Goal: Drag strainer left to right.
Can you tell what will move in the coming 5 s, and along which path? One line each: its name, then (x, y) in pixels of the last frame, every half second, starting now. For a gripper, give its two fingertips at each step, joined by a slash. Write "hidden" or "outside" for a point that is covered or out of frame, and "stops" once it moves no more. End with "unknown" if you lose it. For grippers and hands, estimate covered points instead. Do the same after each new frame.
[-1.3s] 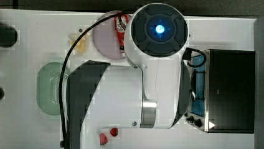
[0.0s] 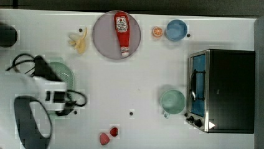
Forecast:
green oval strainer: (56, 88) (56, 88) (56, 88) (57, 89) (58, 90) (67, 89) (88, 88) (106, 87) (121, 87) (136, 86) (140, 87)
gripper: (68, 103)/(52, 84) (54, 116)/(47, 97) (49, 103)/(46, 85) (71, 105)/(71, 88) (73, 104)/(73, 87) (80, 99)/(80, 83) (99, 103)/(101, 87) (117, 95)/(118, 79) (133, 95)/(134, 79) (148, 97)/(150, 81) (150, 97)/(150, 81)

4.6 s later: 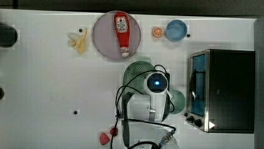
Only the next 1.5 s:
gripper: (150, 98)/(151, 82) (151, 98)/(148, 81) (154, 96)/(144, 78) (154, 109)/(137, 84)

